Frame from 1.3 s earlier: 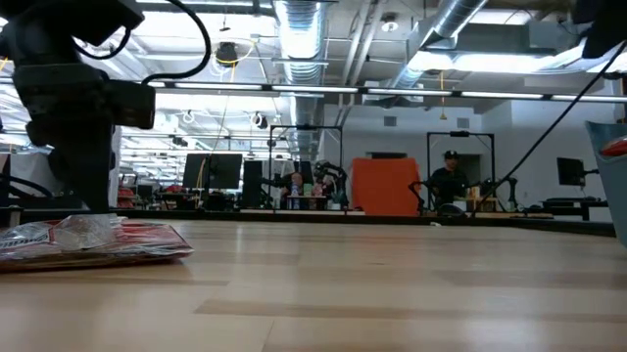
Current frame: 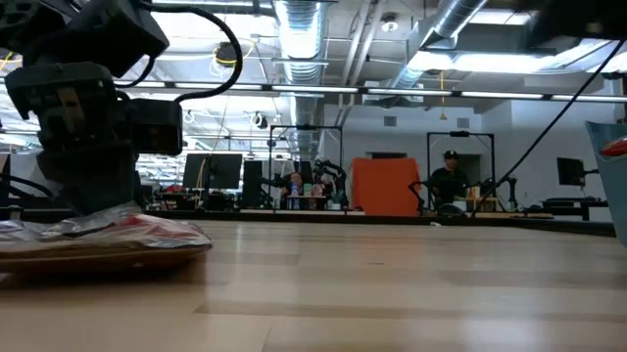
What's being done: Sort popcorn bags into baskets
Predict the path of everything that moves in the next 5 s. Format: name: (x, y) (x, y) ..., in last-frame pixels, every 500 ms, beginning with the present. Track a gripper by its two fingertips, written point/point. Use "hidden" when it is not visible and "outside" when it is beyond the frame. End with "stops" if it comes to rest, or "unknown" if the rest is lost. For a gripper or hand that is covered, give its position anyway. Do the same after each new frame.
red popcorn bag: (98, 244) (129, 221) (161, 198) (194, 176) (235, 159) (306, 136) (421, 101) (536, 67) (589, 45) (599, 36) (606, 41)
robot's left gripper: (98, 268)/(97, 268) (187, 146)/(187, 146) (207, 103)/(207, 103) (205, 109)/(205, 109) (217, 112)/(217, 112) (232, 35)/(228, 13) (240, 24)/(238, 2) (240, 49)/(241, 32) (242, 55)/(245, 40) stops
robot's right gripper: (517, 12)/(527, 51) (385, 62)/(405, 98) (267, 96)/(285, 127) (233, 135)/(250, 156) (234, 158)/(236, 161) (342, 82)/(343, 83) outside/(508, 1) outside outside outside outside

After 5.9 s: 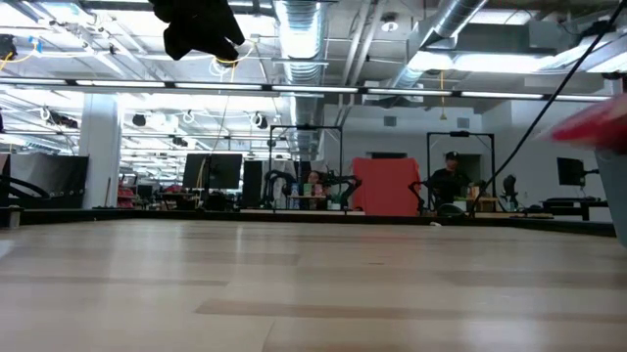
red popcorn bag: (595, 125) (593, 127) (591, 129) (591, 129) hidden hidden hidden hidden hidden (623, 135) (621, 117)
robot's left gripper: (243, 56)/(247, 42) (289, 71)/(293, 52) (432, 130)/(433, 129) (549, 158)/(549, 158) outside outside outside outside outside (611, 126)/(611, 126) outside

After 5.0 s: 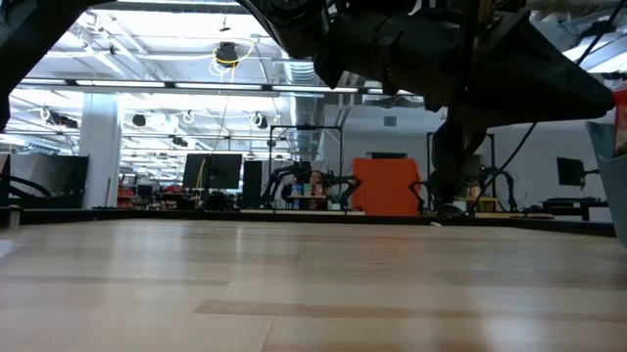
red popcorn bag: (621, 117) hidden hidden hidden hidden hidden (607, 117) (607, 117) (607, 116) hidden hidden
robot's left gripper: outside outside outside outside outside (602, 145)/(602, 145) (594, 177)/(594, 177) (613, 191)/(613, 191) outside outside outside

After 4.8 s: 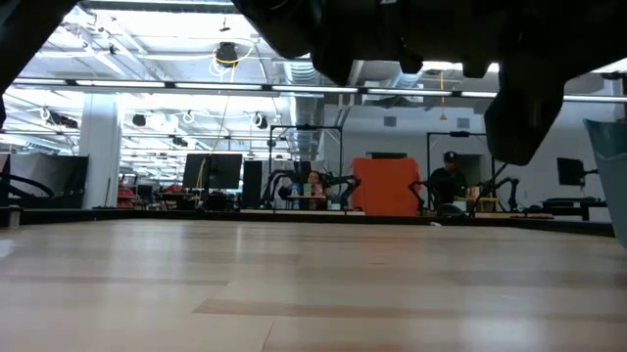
red popcorn bag: hidden hidden hidden hidden hidden hidden hidden hidden (588, 134) (593, 133) (618, 134)
robot's left gripper: outside outside outside outside outside outside outside outside outside outside (567, 37)/(567, 37)

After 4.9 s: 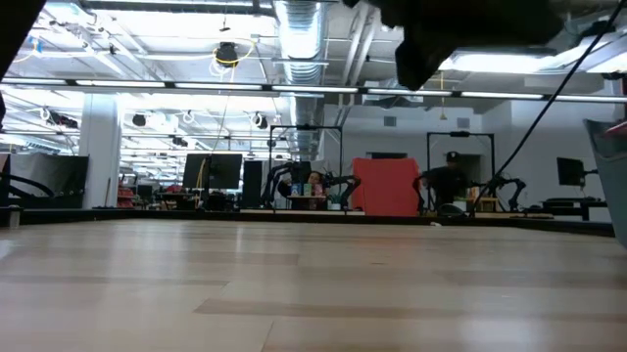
red popcorn bag: (618, 130) (616, 151) hidden hidden hidden hidden hidden hidden hidden hidden hidden
robot's left gripper: (573, 21)/(573, 21) (564, 64)/(564, 64) (584, 40)/(584, 40) (581, 5)/(581, 5) outside outside outside (173, 7)/(173, 7) (167, 58)/(167, 58) (163, 94)/(162, 94) outside
robot's right gripper: outside outside outside outside outside outside outside (474, 31)/(474, 37) (483, 84)/(484, 90) (481, 74)/(482, 78) (492, 33)/(490, 38)

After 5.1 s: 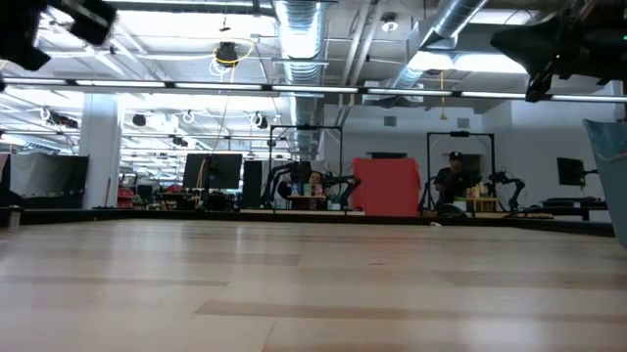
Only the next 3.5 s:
robot's left gripper: outside (162, 93)/(162, 93) (173, 113)/(173, 113) stops
robot's right gripper: (492, 34)/(490, 39) (486, 56)/(484, 60) (485, 92)/(483, 95) (485, 99)/(484, 102) stops

